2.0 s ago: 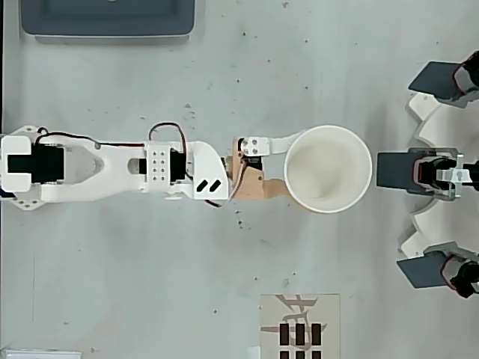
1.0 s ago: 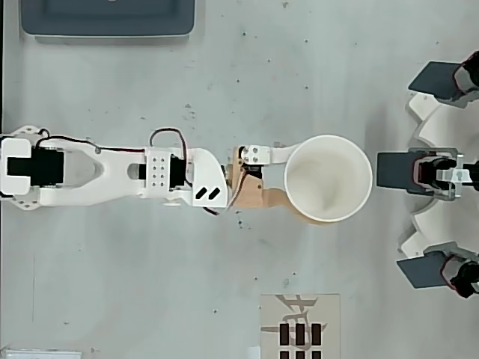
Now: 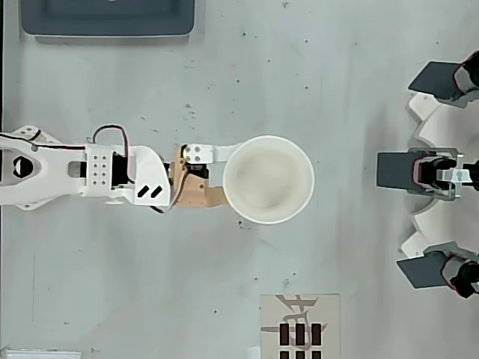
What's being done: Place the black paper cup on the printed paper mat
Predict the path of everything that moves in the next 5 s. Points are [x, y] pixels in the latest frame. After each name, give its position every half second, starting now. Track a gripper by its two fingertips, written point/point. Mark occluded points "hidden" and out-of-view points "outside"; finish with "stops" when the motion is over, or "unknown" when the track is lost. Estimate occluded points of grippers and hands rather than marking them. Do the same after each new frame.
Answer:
black paper cup with white interior: [269, 179] [244, 212] [226, 250] [234, 307] [257, 337] [285, 349] [305, 356] [310, 357] [308, 355] stops
gripper: [268, 183]/[269, 180] [239, 192]/[240, 189] [228, 247]/[229, 243] [237, 299]/[239, 295] [258, 334]/[261, 331] [286, 351]/[288, 347] outside outside outside outside/[324, 342] outside/[321, 341]

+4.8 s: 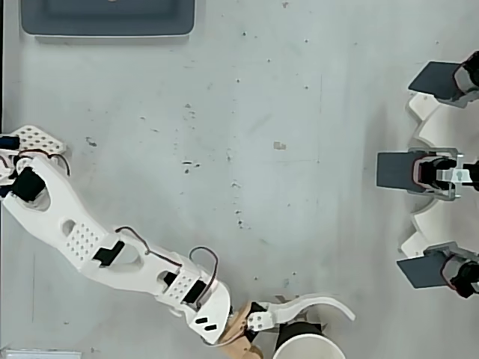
gripper: outside/[326, 337] outside/[314, 343] outside/[299, 332] [242, 355]/[284, 298] [247, 296]/[276, 235] [254, 232]/[266, 177] [261, 185]/[263, 138] [282, 184]/[283, 143] [313, 185]/[314, 149] [327, 185]/[327, 163] [330, 174]/[330, 168]

